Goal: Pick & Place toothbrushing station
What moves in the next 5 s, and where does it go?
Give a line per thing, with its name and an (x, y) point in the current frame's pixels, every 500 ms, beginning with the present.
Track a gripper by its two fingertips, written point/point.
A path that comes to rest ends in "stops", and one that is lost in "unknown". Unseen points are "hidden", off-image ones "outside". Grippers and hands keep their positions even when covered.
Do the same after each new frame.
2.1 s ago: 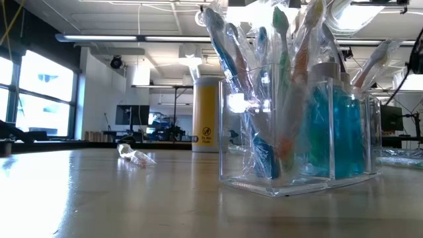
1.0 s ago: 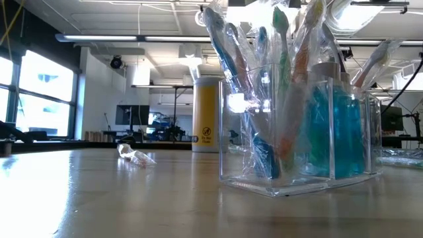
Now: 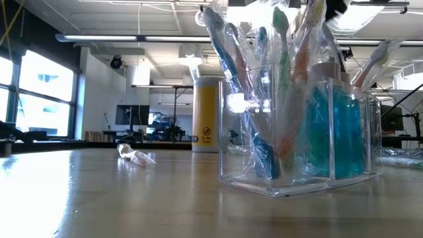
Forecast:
wrapped green toothbrush: (395, 157) (395, 157) (395, 157) (395, 157) (395, 153) (393, 119) (385, 53) (391, 18) (409, 11) (406, 20) (395, 26)
robot's right gripper: (299, 24)/(306, 27) (339, 105)/(347, 105) (338, 142)/(346, 143) (342, 157)/(350, 156) (345, 164)/(348, 162) (346, 137)/(346, 137) (340, 38)/(340, 38) outside outside outside outside

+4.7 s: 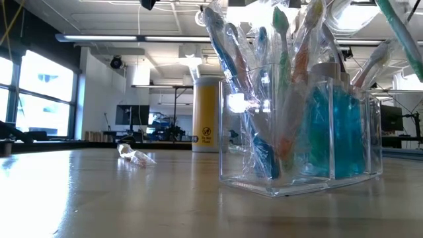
wrapped green toothbrush: (399, 28) (392, 25) (351, 24) (338, 53) (330, 79) (327, 86) (317, 97) stops
robot's left gripper: outside outside outside outside outside outside outside (153, 71)/(172, 61) (126, 117)/(149, 115) (119, 139)/(142, 141) (114, 166)/(134, 171)
robot's right gripper: outside outside outside (312, 16)/(312, 17) (316, 55)/(316, 55) (327, 43)/(318, 52) outside/(322, 8) outside outside outside outside

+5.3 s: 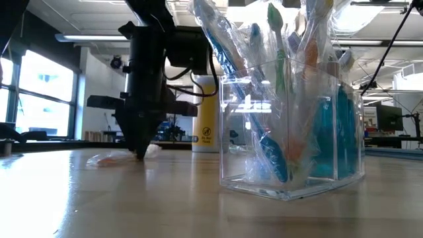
clear acrylic organizer: (292, 130) (292, 130) (292, 130) (292, 130) (292, 130) (292, 130) (292, 130) (293, 129) (301, 128) stops
wrapped green toothbrush: (317, 97) (317, 97) (317, 97) (317, 97) (317, 97) (317, 97) (317, 97) (320, 95) (333, 93) stops
wrapped orange toothbrush: (126, 156) (136, 104) (142, 72) hidden hidden (258, 28) (282, 71) (303, 89) (329, 89) (328, 90) (324, 92)
robot's left gripper: (122, 171)/(125, 172) (133, 144)/(134, 144) (170, 9)/(170, 9) outside outside outside (281, 35)/(281, 35) (301, 54)/(301, 54) (317, 56)/(329, 50) (337, 11)/(354, 2) (302, 54)/(322, 47)

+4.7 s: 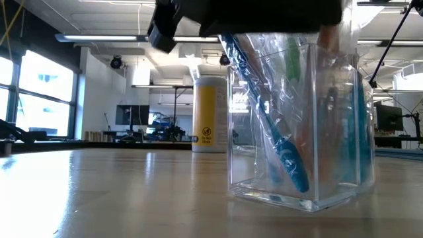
wrapped green toothbrush: (333, 93) (329, 93) (324, 93) (320, 93) stops
wrapped orange toothbrush: (327, 91) (322, 92) (317, 93) (313, 95) stops
robot's left gripper: (321, 23)/(336, 16) (295, 58)/(335, 43) (272, 8)/outside outside outside (163, 8)/(174, 5) (151, 14)/(158, 14) outside (146, 8)/(150, 6) (147, 13)/(150, 11) (149, 22)/(151, 21)
robot's right gripper: outside outside outside outside outside outside (261, 39)/(269, 40) (274, 87)/(283, 92) (259, 122)/(269, 124) (261, 136)/(272, 137) (263, 153)/(274, 153)

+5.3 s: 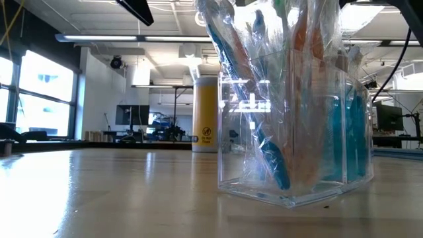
clear acrylic organizer: (295, 130) (295, 130) (295, 130) (295, 130) (295, 130) (295, 130) (295, 130) (295, 130) (298, 128) (302, 127) (304, 126)
wrapped green toothbrush: (320, 93) (320, 93) (320, 93) (320, 93) (320, 93) (320, 93) (320, 93) (320, 93) (324, 92) (329, 91) (332, 90)
wrapped orange toothbrush: (313, 95) (313, 95) (313, 95) (313, 95) (313, 95) (313, 95) (313, 95) (313, 95) (322, 93) (330, 92) (336, 91)
wrapped blue toothbrush: hidden hidden (352, 11) hidden hidden hidden hidden (332, 36) (334, 50) (336, 63) (337, 71)
robot's left gripper: (149, 23)/(152, 22) (150, 23)/(152, 22) (160, 16)/(164, 12) (172, 19)/(178, 14) (194, 31)/(199, 25) (201, 14)/(205, 4) (201, 7)/outside stops
robot's right gripper: (272, 153)/(277, 152) (267, 120)/(267, 120) (288, 24)/(288, 24) outside outside outside outside outside (300, 27)/(300, 29) (306, 26)/(304, 32) outside/(308, 17)

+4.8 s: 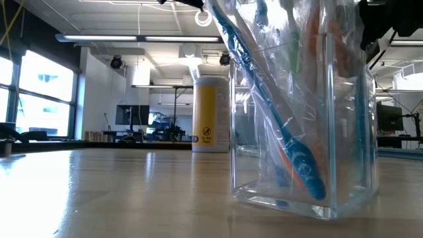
wrapped blue toothbrush: (337, 71) (337, 75) (336, 81) (336, 83) (336, 84) stops
robot's left gripper: (202, 5)/outside (202, 5)/outside (202, 6)/outside (201, 6)/outside (201, 6)/outside (200, 7)/outside (200, 7)/outside (197, 10)/outside (194, 14)/(195, 4) (201, 6)/outside (206, 13)/(210, 3)
robot's right gripper: outside/(309, 15) outside outside outside outside outside outside outside (292, 30)/(297, 39) (298, 96)/(304, 100) (293, 131)/(298, 132)

